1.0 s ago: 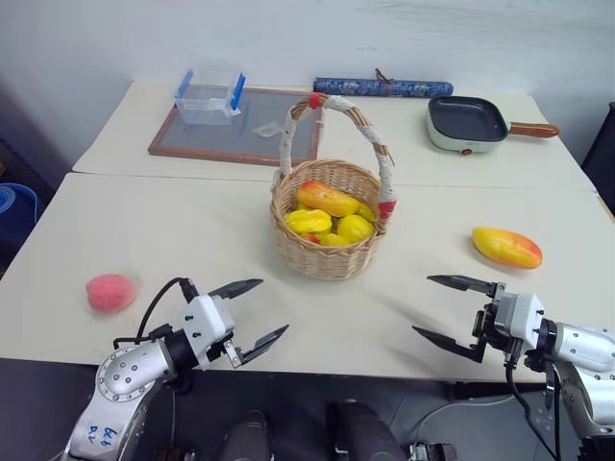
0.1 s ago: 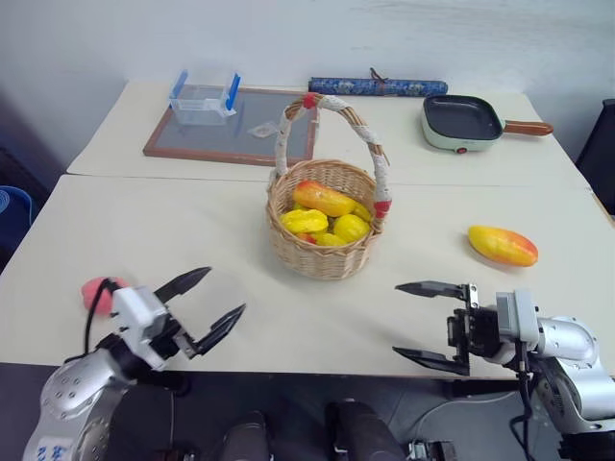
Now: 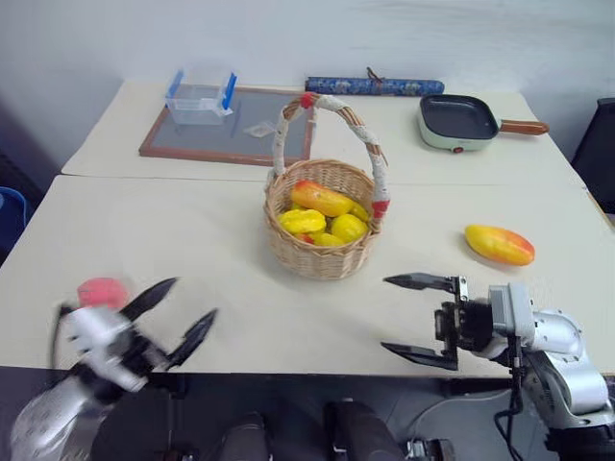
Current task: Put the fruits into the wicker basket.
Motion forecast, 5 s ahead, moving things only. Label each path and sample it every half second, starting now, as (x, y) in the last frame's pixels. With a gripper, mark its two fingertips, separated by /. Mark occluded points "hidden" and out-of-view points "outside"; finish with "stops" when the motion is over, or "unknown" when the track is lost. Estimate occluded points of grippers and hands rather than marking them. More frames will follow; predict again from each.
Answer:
pink peach: (104, 296) (104, 296) (104, 296) (159, 274) (238, 246) (316, 218) (316, 218) (316, 218) hidden hidden hidden
yellow-red mango: (503, 246) (503, 246) (503, 246) (503, 246) (503, 246) (503, 246) (503, 246) (504, 248) (430, 228) (306, 194) (299, 205)
left gripper: (179, 278)/(218, 308) (130, 282)/(172, 299) (81, 287)/(126, 290) (120, 257)/(156, 271) (173, 213)/(200, 242) (227, 168)/(244, 212) (246, 227)/(255, 276) (256, 245)/(264, 295) (243, 242)/(255, 289) (220, 236)/(236, 277) (215, 230)/(234, 270)
right gripper: (382, 279)/(380, 342) (380, 277)/(374, 339) (377, 274)/(368, 336) (427, 289)/(419, 337) (490, 316)/(485, 347) (553, 343)/(551, 357) (529, 225)/(506, 256) (503, 225)/(485, 250) (424, 208)/(407, 238) (301, 171)/(283, 212) (341, 190)/(324, 234)

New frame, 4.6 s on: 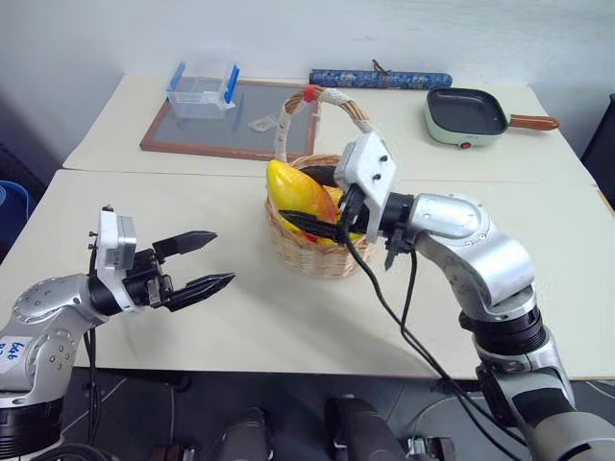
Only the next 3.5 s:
pink peach: hidden hidden (326, 212) (344, 215) (379, 217) (477, 220) (498, 220) (495, 219)
yellow-red mango: (301, 195) (299, 207) (297, 217) (316, 219) (351, 218) (447, 208) (467, 204) (465, 204)
wicker basket: (325, 204) (325, 204) (325, 204) (346, 205) (383, 206) (483, 207) (505, 207) (503, 206)
left gripper: (217, 234)/(235, 275) (215, 229)/(234, 269) (212, 225)/(232, 265) (225, 215)/(243, 257) (240, 205)/(255, 249) (263, 199)/(272, 242) (240, 231)/(250, 272) (203, 276)/(215, 313)
right gripper: (293, 171)/(278, 211) (352, 195)/(335, 240) (425, 211)/(401, 251) (419, 202)/(404, 223) (435, 198)/(428, 204) (539, 214)/(530, 217) (551, 247)/(526, 265) (529, 282)/(501, 325)

